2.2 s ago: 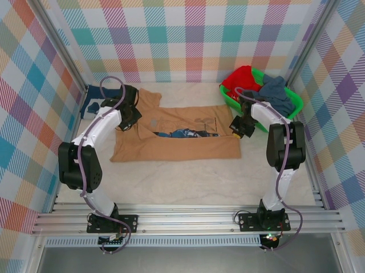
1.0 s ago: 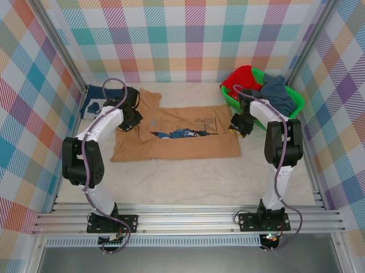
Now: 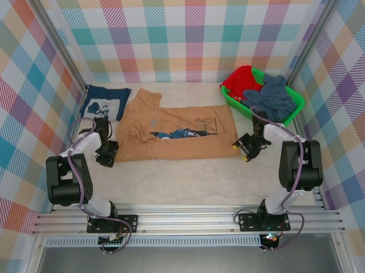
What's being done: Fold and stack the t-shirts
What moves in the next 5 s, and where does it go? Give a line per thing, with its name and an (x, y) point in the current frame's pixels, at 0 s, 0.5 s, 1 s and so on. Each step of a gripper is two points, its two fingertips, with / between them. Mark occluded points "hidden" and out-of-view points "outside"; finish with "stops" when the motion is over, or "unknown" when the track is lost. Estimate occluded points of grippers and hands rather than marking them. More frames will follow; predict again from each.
tan t-shirt: (173, 131) (172, 132) (173, 134) (174, 144) (175, 152) (177, 157) (179, 160) stops
robot's left gripper: (111, 164)/(114, 155) (114, 161)/(115, 161) (111, 164)/(111, 163) (108, 175)/(108, 175) (108, 185)/(108, 185) (106, 194)/(108, 187) (126, 168)/(131, 160) (144, 171)/(149, 166) (149, 164)/(149, 164) (157, 154)/(157, 153) (154, 151)/(163, 145)
robot's right gripper: (235, 149)/(242, 157) (235, 153)/(238, 157) (238, 156)/(238, 156) (242, 164)/(242, 164) (246, 178)/(246, 178) (247, 186)/(253, 192) (243, 161)/(250, 166) (235, 159)/(242, 164) stops

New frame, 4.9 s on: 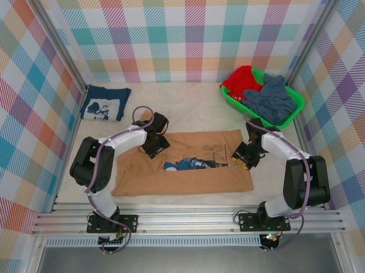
tan t-shirt: (179, 160) (179, 160) (179, 160) (178, 160) (178, 160) (178, 160) (178, 160) (178, 160) (178, 160) (177, 160) (172, 160)
robot's left gripper: (156, 154)/(165, 148) (150, 155)/(153, 152) (135, 174)/(138, 172) (131, 173)/(134, 171) (133, 130)/(140, 125) (139, 111)/(145, 107) (140, 113)/(147, 109) (137, 120)/(143, 116) (126, 149)/(132, 143) (115, 162)/(119, 156) (103, 157)/(108, 152)
robot's right gripper: (235, 160)/(242, 166) (235, 159)/(241, 164) (240, 166)/(246, 170) (244, 167)/(248, 170) (242, 137)/(248, 141) (238, 127)/(243, 130) (236, 125)/(241, 127) (235, 126)/(241, 128) (234, 125)/(242, 128) (227, 135)/(236, 138) (225, 134)/(233, 137)

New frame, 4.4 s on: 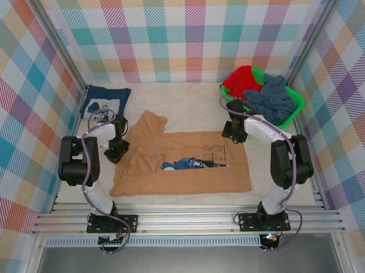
tan t-shirt: (178, 160) (173, 160) (167, 159) (165, 159) (165, 159) (165, 159) (165, 159) (165, 159) (166, 160) (167, 164) (168, 168)
robot's left gripper: (116, 162)/(121, 156) (103, 158)/(107, 153) (114, 129)/(121, 123) (119, 122)/(125, 117) (127, 114)/(133, 109) (134, 110)/(140, 107) (136, 111)/(138, 110) (137, 109)/(137, 109) (128, 117)/(128, 117) (120, 145)/(120, 145) (113, 161)/(113, 161)
robot's right gripper: (227, 135)/(236, 138) (225, 135)/(234, 138) (222, 126)/(228, 128) (224, 127)/(226, 128) (226, 127)/(226, 127) (225, 127)/(225, 127) (225, 128)/(225, 128) (224, 128)/(224, 128) (226, 129)/(226, 129) (228, 135)/(228, 135) (231, 145)/(231, 145)

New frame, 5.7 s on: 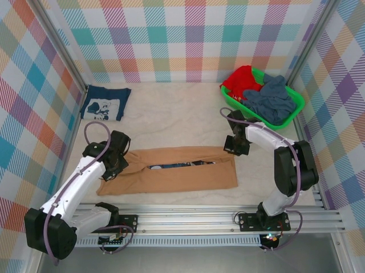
robot's left gripper: (114, 170)/(114, 170) (109, 172)/(109, 172) (109, 176)/(109, 176) (110, 179)/(113, 178) (122, 166)/(129, 162) (129, 169)/(134, 167) (132, 168)/(132, 168) (141, 178)/(141, 178) (146, 185)/(146, 185) (146, 173)/(146, 173) (150, 180)/(150, 180)
robot's right gripper: (232, 153)/(232, 153) (233, 155)/(233, 155) (234, 159)/(234, 159) (232, 159)/(236, 160) (229, 155)/(232, 156) (225, 160)/(228, 161) stops

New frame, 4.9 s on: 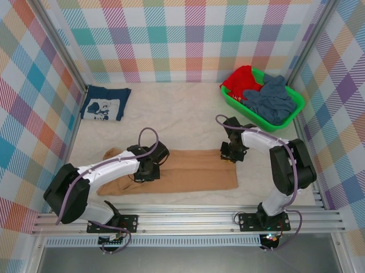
robot's left gripper: (148, 177)/(148, 177) (151, 183)/(155, 183) (142, 164)/(147, 161) (110, 151)/(115, 146) (111, 146)/(116, 142) (108, 148)/(114, 144) (113, 150)/(113, 150) (107, 151)/(107, 150) (101, 160)/(108, 155) (107, 154)/(111, 150) (114, 165)/(116, 163)
robot's right gripper: (224, 160)/(227, 160) (224, 159)/(227, 160) (224, 157)/(227, 158) (224, 146)/(227, 147) (226, 146)/(230, 148) (229, 145)/(234, 146) (228, 150)/(232, 151) (230, 149)/(231, 149) stops

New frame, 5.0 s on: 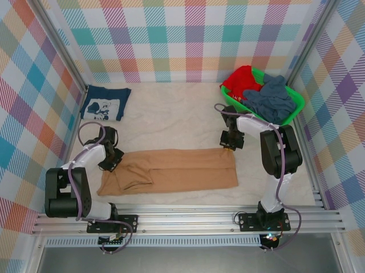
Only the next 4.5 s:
tan t-shirt: (168, 171) (168, 170) (168, 168) (175, 160) (183, 150) (182, 148) stops
robot's left gripper: (114, 165)/(115, 163) (106, 162)/(111, 156) (121, 173)/(125, 167) (131, 151)/(135, 147) (158, 112)/(162, 109) (149, 111)/(155, 106) (141, 117)/(145, 112) (146, 113)/(151, 109) (149, 114)/(152, 111) (149, 113)/(153, 109)
robot's right gripper: (228, 149)/(229, 149) (228, 148)/(230, 149) (220, 149)/(223, 149) (223, 153)/(226, 153) (226, 174)/(228, 176) (214, 154)/(219, 158) (208, 151)/(213, 152) (205, 155)/(210, 156) (203, 157)/(208, 158) (197, 161)/(203, 162)

